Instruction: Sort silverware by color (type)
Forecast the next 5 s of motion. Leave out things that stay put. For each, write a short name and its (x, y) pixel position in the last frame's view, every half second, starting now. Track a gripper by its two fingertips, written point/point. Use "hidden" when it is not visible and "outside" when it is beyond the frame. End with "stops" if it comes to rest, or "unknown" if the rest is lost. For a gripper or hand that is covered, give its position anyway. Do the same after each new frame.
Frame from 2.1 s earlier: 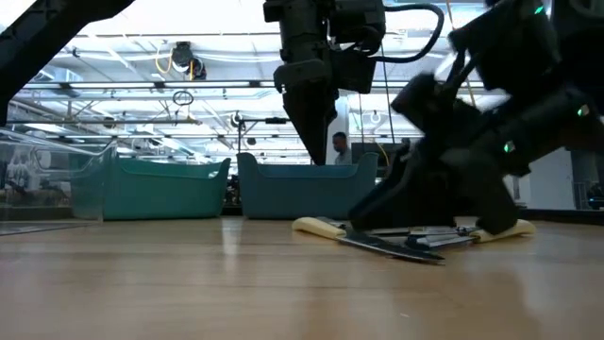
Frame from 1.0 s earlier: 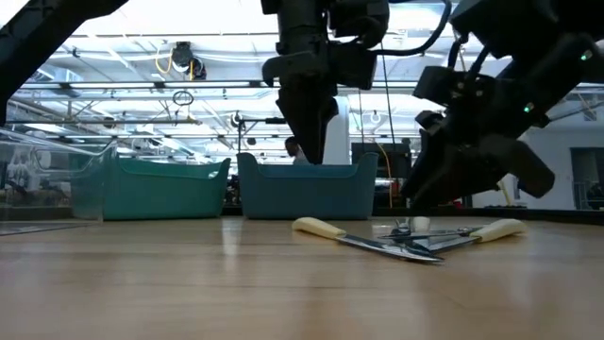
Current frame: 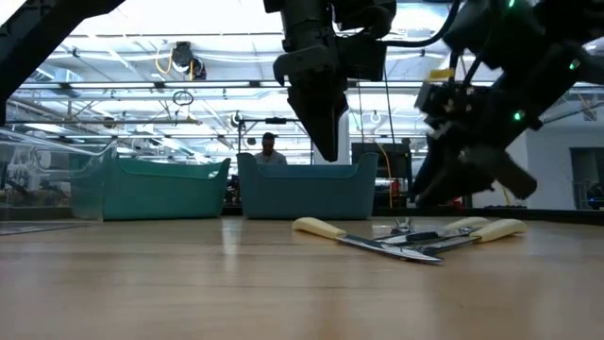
cream-handled knife: (363, 241) (346, 242) (339, 243) stops
cream-handled knife: (474, 237) (437, 236) (451, 238) (470, 239) (470, 239) (470, 239) (497, 240) (525, 241) (518, 240) (493, 236) (495, 235)
cream-handled knife: (441, 231) (428, 232) (440, 232) (451, 231) (451, 231) (451, 231) (455, 231) (459, 230) (464, 230) (469, 227) (468, 227)
green-handled knife: (404, 234) (381, 234) (373, 233) (374, 233) (374, 233) (374, 232) (375, 227) (376, 223) (373, 223) (368, 221) (366, 219)
green-handled knife: (444, 234) (430, 234) (446, 234) (461, 234) (461, 234) (462, 234) (471, 233) (479, 232) stops
robot's left gripper: (333, 161)/(330, 160) (340, 159)/(337, 158) (340, 160)/(334, 159) (357, 184)/(343, 188) (362, 211)/(336, 220) (351, 232)/(331, 238) (320, 228)/(316, 230) (316, 231)/(313, 233) (317, 233)/(315, 234) (315, 233)/(313, 234) (325, 228)/(317, 236)
robot's right gripper: (415, 209)/(410, 197) (362, 230)/(361, 218) (413, 228)/(402, 219) (472, 173)/(450, 172) (486, 170)/(460, 170) (478, 165)/(454, 166) (445, 175)/(436, 173) (421, 219)/(415, 209) (412, 233)/(411, 227) (411, 215)/(410, 215) (409, 216)/(409, 216)

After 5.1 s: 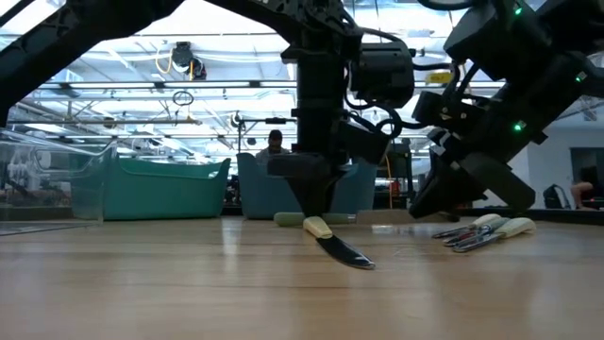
green-handled knife: (366, 218) (369, 219) (343, 163) (310, 96) (272, 43) (228, 65) (195, 122) (172, 149) (166, 155) hidden hidden
robot's left gripper: (324, 229)/(317, 236) (316, 224)/(315, 225) (295, 171)/(294, 172) (274, 102)/(273, 102) (242, 57)/(242, 56) (202, 75)/(202, 75) (173, 137)/(174, 138) (147, 161)/(149, 163) (143, 161)/(146, 162) (141, 154)/(152, 162) (187, 123)/(199, 126)
robot's right gripper: (410, 217)/(410, 217) (410, 200)/(408, 196) (445, 148)/(440, 146) (464, 128)/(455, 128) (464, 129)/(455, 130) (456, 124)/(446, 121) (428, 105)/(421, 99) (432, 109)/(425, 104) (433, 112)/(426, 107) (433, 112)/(426, 106) (446, 128)/(439, 123)

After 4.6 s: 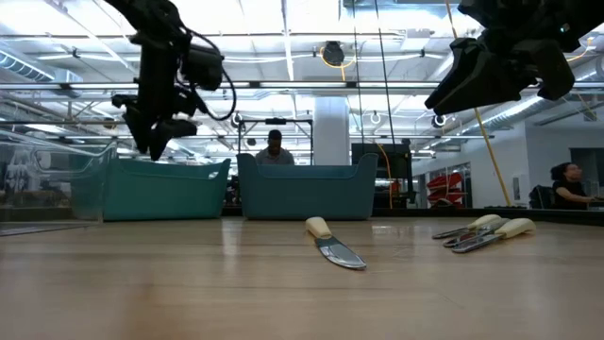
cream-handled knife: (495, 235) (495, 235) (495, 235) (495, 235) (506, 235) (512, 237) stops
cream-handled knife: (468, 227) (468, 227) (468, 227) (468, 227) (457, 227) (451, 226) stops
green-handled knife: (478, 231) (478, 231) (478, 231) (478, 231) (458, 230) (440, 229) (440, 229) (441, 228) (444, 219) (428, 186) (414, 154)
robot's left gripper: (145, 153)/(157, 161) (204, 111)/(217, 112) (268, 85)/(283, 80) (289, 114)/(304, 110) (292, 111)/(307, 107) (291, 109)/(306, 104) (312, 151)/(325, 154) (341, 169)/(353, 171) (346, 165)/(357, 167) (363, 140)/(373, 142) (362, 118)/(368, 130)
robot's right gripper: (433, 112)/(426, 107) (450, 128)/(441, 126) (472, 147)/(461, 149) (494, 214)/(479, 204) (473, 238)/(460, 231) (483, 222)/(472, 220) (504, 243)/(492, 237) (514, 258)/(508, 254) (508, 224)/(502, 223) (492, 199)/(487, 198) (469, 162)/(465, 163)

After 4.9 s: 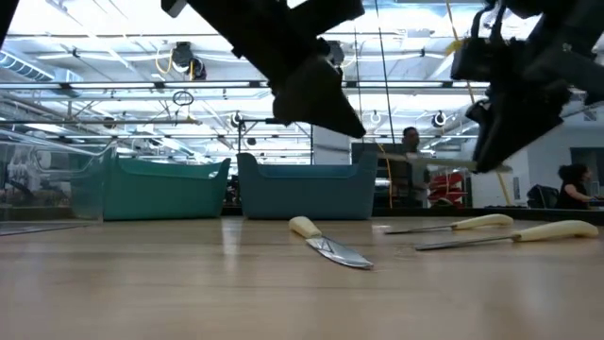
green-handled knife: (415, 160) (409, 130) (373, 127) (329, 130) (256, 107) (189, 98) (163, 147) (149, 156) hidden hidden hidden
robot's left gripper: (358, 121)/(364, 133) (356, 118)/(361, 130) (357, 119)/(357, 119) (291, 116)/(291, 116) (212, 86)/(212, 86) (150, 87)/(150, 87) (138, 139)/(139, 140) (136, 152)/(138, 153) (162, 135)/(169, 137) (240, 89)/(248, 86) (277, 117)/(284, 116)
robot's right gripper: (475, 173)/(471, 173) (467, 138)/(462, 142) (459, 138)/(453, 142) (470, 148)/(464, 145) (475, 151)/(471, 145) (473, 150)/(467, 143) (468, 147)/(463, 140) (461, 142)/(455, 135) (461, 142)/(455, 136) (476, 167)/(464, 161) (490, 197)/(466, 192)

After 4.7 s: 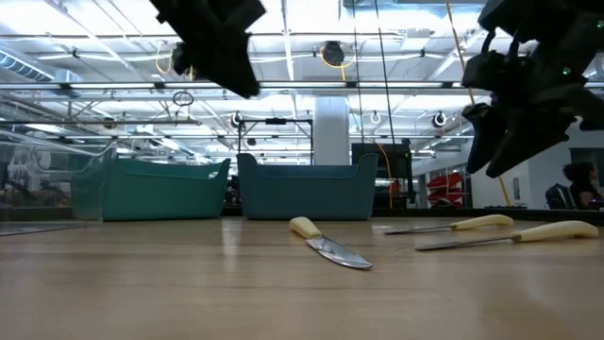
cream-handled knife: (451, 226) (446, 221) (441, 217) (412, 185) (374, 126) (365, 55) (382, 10) (394, 7) (406, 5) (290, 22) (175, 40)
robot's left gripper: (254, 97)/(261, 94) (282, 115)/(289, 114) (286, 110)/(294, 108) (295, 117)/(304, 115) (294, 67)/(301, 62) outside outside outside outside outside (197, 53)/(201, 48)
robot's right gripper: (484, 175)/(468, 172) (492, 220)/(468, 212) (494, 240)/(486, 239) (443, 192)/(437, 191) (407, 153)/(402, 155) (395, 105)/(390, 109) outside outside outside (380, 23)/(370, 40) (380, 88)/(372, 90)

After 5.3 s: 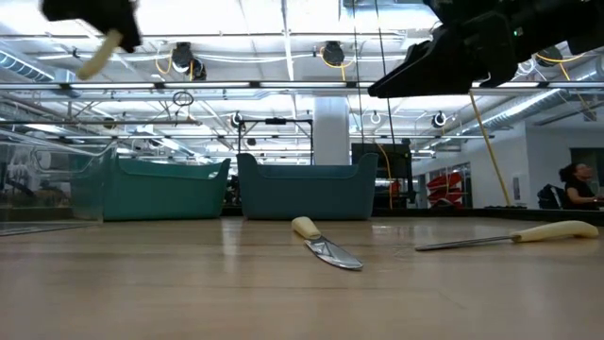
cream-handled knife: (512, 237) (512, 237) (512, 237) (512, 237) (512, 237) (512, 237) (512, 237) (512, 237) (495, 234) (486, 91) (470, 39)
cream-handled knife: (118, 34) (54, 34) hidden hidden hidden hidden hidden hidden hidden hidden hidden
robot's left gripper: (138, 51)/(143, 45) (17, 66)/(24, 64) outside outside (20, 126)/(34, 128) (147, 122)/(156, 122) (226, 93)/(232, 87) (235, 85)/(242, 77) (237, 83)/(244, 74) (251, 61)/(260, 50) (270, 33)/(280, 20)
robot's right gripper: (374, 94)/(368, 94) (377, 98)/(371, 99) (381, 107)/(374, 107) (381, 107)/(374, 107) (404, 132)/(387, 130) (528, 171)/(487, 178) (568, 197)/(529, 198) (600, 268)/(558, 258) (586, 243)/(570, 241) (547, 152)/(525, 156) outside/(474, 11)

